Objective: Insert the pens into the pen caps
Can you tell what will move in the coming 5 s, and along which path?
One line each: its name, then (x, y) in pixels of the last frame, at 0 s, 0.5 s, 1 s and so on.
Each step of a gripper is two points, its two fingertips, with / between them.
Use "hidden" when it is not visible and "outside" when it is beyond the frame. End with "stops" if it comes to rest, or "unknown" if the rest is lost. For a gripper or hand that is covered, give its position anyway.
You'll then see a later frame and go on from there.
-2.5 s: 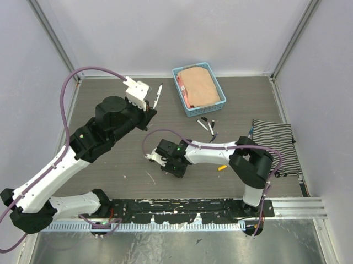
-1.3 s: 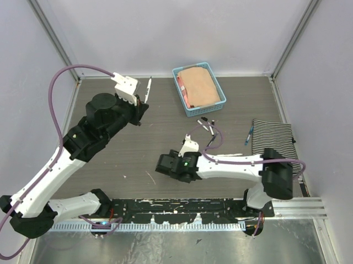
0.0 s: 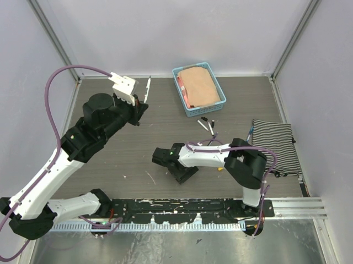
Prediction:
robot's right gripper: (172, 168)/(181, 180) (174, 170)/(181, 179) (177, 173)/(180, 176) (179, 172)/(181, 175) (180, 170)/(186, 177) (182, 168)/(186, 174) (183, 171)/(185, 173) (192, 166)/(195, 167) (192, 169)/(195, 168) (190, 172)/(197, 170) (197, 161)/(205, 158)

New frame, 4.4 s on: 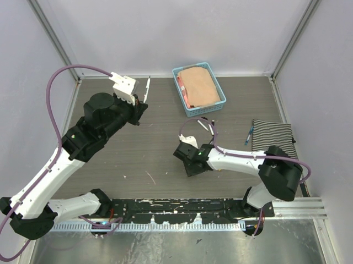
white pen with dark tip: (147, 90) (147, 91) (146, 93) (147, 95) (147, 95) (159, 100) (182, 108) (189, 108) (190, 111) stops
blue pen cap: hidden (203, 163) (203, 163) (203, 163) (202, 163) hidden (202, 114) (210, 101) (208, 94) stops
robot's left gripper: (146, 104)/(146, 104) (146, 104)/(146, 104) (146, 107)/(146, 107) (146, 108)/(146, 108) (146, 108)/(146, 108) (151, 109)/(151, 109) (179, 118)/(179, 118) (185, 123)/(185, 123) stops
robot's right gripper: (191, 173)/(196, 171) (196, 162)/(203, 159) (199, 163)/(206, 160) (201, 165)/(205, 163) (201, 162)/(202, 162) (193, 139)/(194, 139) (202, 112)/(203, 112) (209, 99)/(210, 99) (208, 93)/(209, 93) (206, 92)/(206, 92) (202, 93)/(202, 93)

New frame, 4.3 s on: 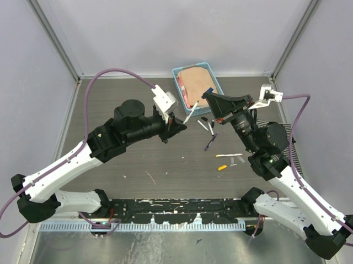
blue pen cap: (207, 93) (206, 94) (205, 94) (204, 95) (203, 96) (201, 97) (198, 100) (195, 103) stops
robot's right gripper: (206, 92)/(207, 91) (203, 92)/(204, 92) (200, 94)/(201, 94) (202, 94)/(203, 94) (202, 94)/(203, 94) (201, 96)/(201, 95) (195, 100)/(195, 100) (192, 106)/(200, 102) (196, 93)/(203, 91) (193, 95)/(197, 93) (193, 96)/(195, 95)

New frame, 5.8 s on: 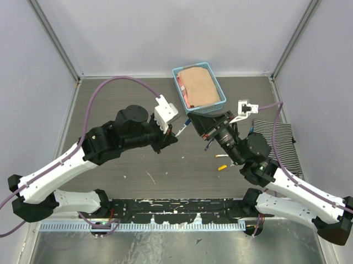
white pen with dark tip: (184, 127) (181, 127) (185, 105) (179, 109) (174, 126) (172, 130) (172, 131) (172, 132) (172, 131) (171, 131) (174, 130)
blue pen cap: (190, 120) (189, 120) (194, 95) (187, 99) (181, 119) (179, 122) (180, 123) (179, 124) (178, 123) (178, 123) (183, 122)
robot's left gripper: (177, 137)/(177, 137) (170, 141)/(170, 141) (176, 101)/(176, 101) (168, 124)/(168, 124) (166, 137)/(166, 137) (164, 140)/(164, 140) (164, 142)/(164, 142) (165, 140)/(169, 146) (169, 143)/(169, 143) (168, 144)/(168, 144) (172, 143)/(172, 144)
robot's right gripper: (186, 115)/(187, 115) (177, 129)/(179, 129) (172, 163)/(172, 163) (184, 141)/(193, 137) (185, 128)/(198, 122) (180, 118)/(193, 117) (175, 114)/(179, 114) (174, 116)/(175, 116) (171, 114)/(172, 114) (168, 117)/(170, 117) (170, 122)/(176, 122)

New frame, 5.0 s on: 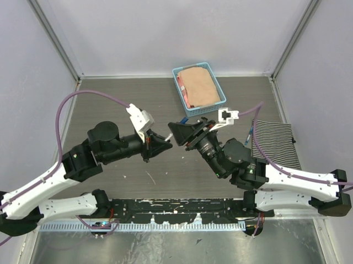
white pen with dark tip: (174, 130) (168, 131) (151, 126) hidden hidden hidden (136, 140) stops
blue pen cap: (183, 122) (173, 123) (153, 120) hidden hidden hidden hidden hidden hidden hidden hidden
robot's left gripper: (172, 143)/(172, 144) (164, 143)/(165, 144) (149, 138)/(150, 138) (139, 141)/(139, 141) (136, 141)/(137, 141) (135, 143)/(137, 143) (133, 143)/(137, 143) (130, 134)/(136, 134) (142, 131)/(149, 133) (143, 126)/(150, 129) (142, 128)/(149, 131)
robot's right gripper: (170, 122)/(176, 122) (191, 114)/(206, 113) (202, 110)/(217, 111) (202, 140)/(215, 141) (201, 143)/(214, 144) (201, 144)/(214, 145) (203, 145)/(216, 147) (210, 137)/(224, 141) (218, 138)/(233, 143) (227, 134)/(240, 139) (222, 140)/(233, 149)

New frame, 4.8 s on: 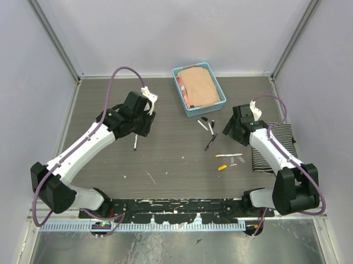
white pen with orange end: (229, 155) (229, 155) (229, 155) (229, 155) (228, 150) (223, 145) (213, 137) (189, 135) (178, 130) stops
robot's left gripper: (142, 127)/(149, 131) (142, 129)/(148, 132) (142, 129)/(148, 132) (142, 130)/(148, 133) (141, 131)/(147, 134) (143, 129)/(151, 132) (157, 127)/(166, 128) (171, 122)/(179, 122) (176, 128)/(182, 129) (181, 130)/(181, 130) (180, 130)/(180, 130)
robot's right gripper: (227, 134)/(239, 141) (218, 143)/(227, 153) (221, 148)/(227, 156) (221, 151)/(226, 158) (221, 152)/(223, 155) (220, 150)/(221, 151) (212, 142)/(213, 142) (187, 143)/(188, 143) (177, 137)/(178, 137) (175, 137)/(178, 136) (175, 142)/(177, 141)

